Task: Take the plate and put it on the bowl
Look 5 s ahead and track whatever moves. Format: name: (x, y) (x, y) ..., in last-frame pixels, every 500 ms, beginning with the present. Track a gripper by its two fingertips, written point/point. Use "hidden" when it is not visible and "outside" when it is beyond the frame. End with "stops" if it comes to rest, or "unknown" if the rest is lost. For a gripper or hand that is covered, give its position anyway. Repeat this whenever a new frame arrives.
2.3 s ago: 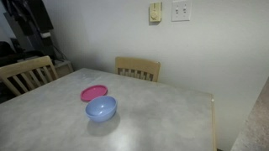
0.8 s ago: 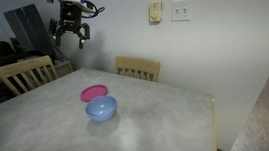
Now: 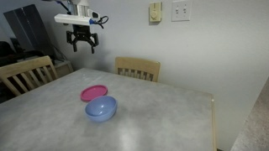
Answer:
pink plate: (94, 93) (94, 93) (94, 93) (94, 93) (94, 93) (94, 93) (94, 93) (94, 93) (95, 92) (97, 91) (98, 86)
gripper: (93, 53)/(77, 52) (88, 62)/(72, 61) (87, 63)/(72, 62) (83, 74)/(72, 74) (86, 81)/(76, 81) (86, 84)/(75, 84) (90, 88)/(78, 90) (91, 92)/(79, 94) (89, 92)/(82, 93) (88, 92)/(86, 92) (88, 88)/(86, 88)

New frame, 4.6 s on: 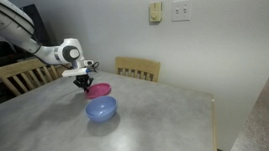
pink plate: (98, 91) (98, 85) (99, 79) (100, 80) (98, 92) (95, 101) (96, 106) (97, 106) (99, 107) (101, 108) (101, 106)
gripper: (88, 92)/(86, 92) (88, 86)/(86, 86) (88, 77)/(86, 77) (92, 80)/(91, 80) (91, 89)/(90, 89) (88, 97)/(87, 97) (91, 98)/(90, 98) (93, 95)/(92, 94) (93, 98)/(92, 98) stops

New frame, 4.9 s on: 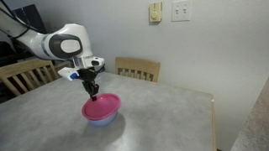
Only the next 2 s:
gripper: (94, 100)/(93, 99) (95, 99)/(94, 99) (95, 101)/(92, 99) (91, 94)/(85, 90) (79, 84)/(72, 82)

